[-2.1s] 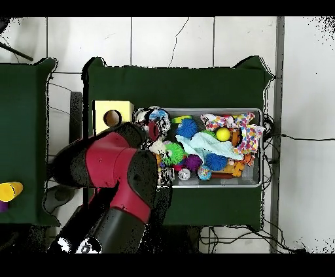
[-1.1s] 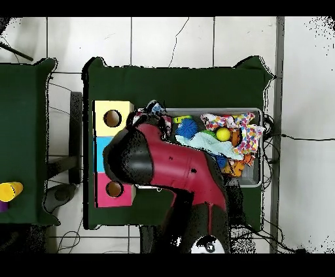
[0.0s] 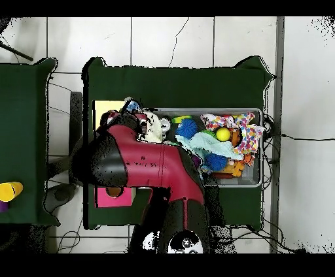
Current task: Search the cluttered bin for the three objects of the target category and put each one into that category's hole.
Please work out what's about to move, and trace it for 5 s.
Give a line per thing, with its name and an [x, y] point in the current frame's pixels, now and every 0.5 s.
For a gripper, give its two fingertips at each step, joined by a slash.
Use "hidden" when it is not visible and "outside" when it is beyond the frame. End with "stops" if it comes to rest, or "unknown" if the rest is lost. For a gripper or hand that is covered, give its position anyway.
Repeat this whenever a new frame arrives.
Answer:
gripper: [132, 109]/[135, 109] [131, 109]/[134, 109] [131, 109]/[134, 109] [127, 109]/[131, 109] [120, 110]/[124, 110] [122, 107]/[125, 107] [126, 108]/[129, 108] [127, 121]/[130, 121] [122, 129]/[125, 129] [116, 132]/[119, 131] [117, 130]/[120, 129]

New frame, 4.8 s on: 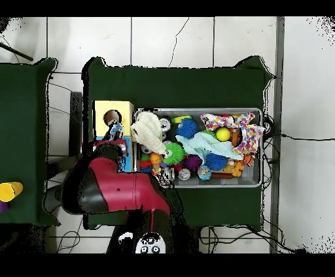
gripper: [116, 132]/[119, 131] [116, 126]/[119, 126] [117, 125]/[120, 125] [118, 129]/[121, 129] [118, 136]/[121, 136] [116, 138]/[119, 138] [105, 141]/[108, 140] [85, 144]/[88, 144] [62, 143]/[65, 142] [43, 142]/[46, 142] [31, 136]/[34, 135]

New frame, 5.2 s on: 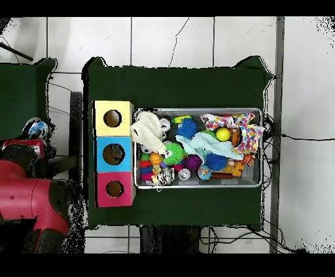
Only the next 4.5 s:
gripper: [38, 129]/[42, 129] [47, 118]/[51, 118] [42, 109]/[45, 109] [71, 86]/[75, 87] [63, 92]/[67, 92] [27, 100]/[30, 99] [28, 100]/[32, 100] [61, 87]/[65, 87] [75, 81]/[79, 81] [81, 74]/[85, 74]

